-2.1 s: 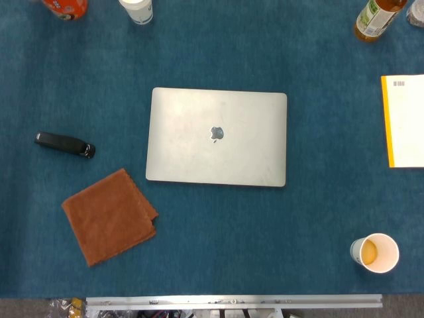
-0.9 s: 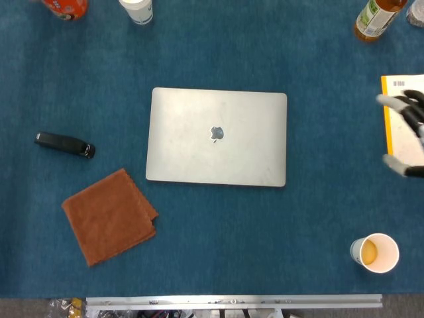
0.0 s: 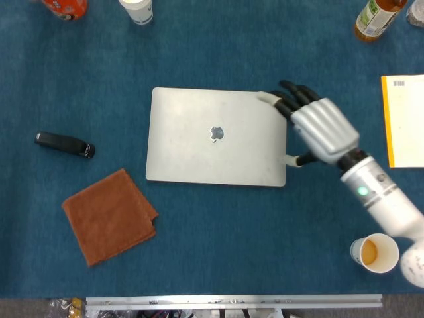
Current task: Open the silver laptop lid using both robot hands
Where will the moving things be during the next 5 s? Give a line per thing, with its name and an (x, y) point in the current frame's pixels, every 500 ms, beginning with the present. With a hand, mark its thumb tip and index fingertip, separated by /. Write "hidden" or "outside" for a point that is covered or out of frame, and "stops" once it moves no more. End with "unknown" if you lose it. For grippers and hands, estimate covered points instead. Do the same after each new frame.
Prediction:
silver laptop: (217, 136) (217, 136) (217, 136) (217, 136) (217, 136) (217, 136) (216, 132) (215, 125) (216, 115) (216, 113) (217, 111)
left robot hand: outside outside outside outside outside outside outside outside outside (25, 180)/(41, 152) (74, 187)/(90, 161)
right robot hand: (282, 158)/(258, 95) (250, 173)/(218, 112) (229, 185)/(193, 129) (215, 193)/(176, 141) (214, 188)/(175, 139) (211, 186)/(173, 137) (208, 180)/(172, 135) (204, 170)/(172, 131) (205, 151)/(174, 111) (206, 143)/(174, 102) (207, 137)/(176, 97)

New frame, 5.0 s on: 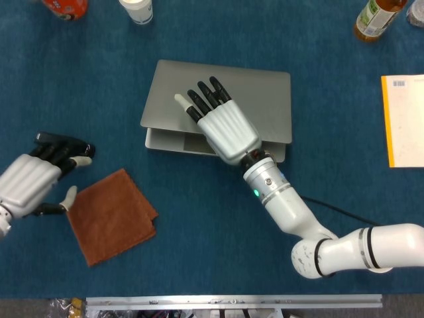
silver laptop: (217, 111) (218, 109) (218, 108) (220, 106) (222, 105) (222, 105) (222, 105) (222, 105) (223, 103) (224, 93) (225, 80)
left robot hand: (74, 187)/(90, 161) (106, 187)/(126, 161) (126, 184)/(146, 158) (138, 180)/(159, 156) (148, 180)/(171, 157) (158, 180)/(181, 158) (160, 178)/(182, 157) (160, 178)/(180, 157) stops
right robot hand: (207, 137)/(176, 97) (208, 134)/(177, 94) (208, 131)/(176, 90) (211, 123)/(180, 80) (214, 120)/(184, 77) (213, 121)/(184, 77) (215, 118)/(185, 74) (221, 109)/(193, 63) (243, 84)/(220, 34) (273, 49)/(257, 1) (287, 30)/(275, 0)

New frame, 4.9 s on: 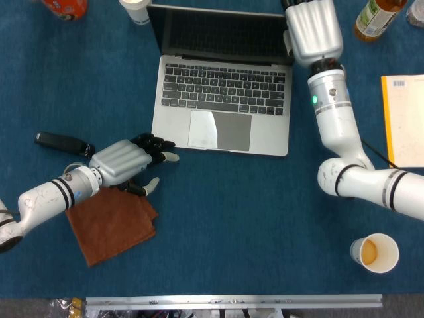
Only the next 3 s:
left robot hand: (158, 179)/(178, 158) (157, 178)/(177, 158) (136, 166)/(162, 138) (92, 133)/(116, 101) (40, 128)/(56, 90) (17, 137)/(29, 96) outside
right robot hand: (286, 32)/(273, 0) (295, 23)/(285, 0) (289, 32)/(277, 0) (351, 47)/(350, 0) (405, 71)/(407, 7) outside outside

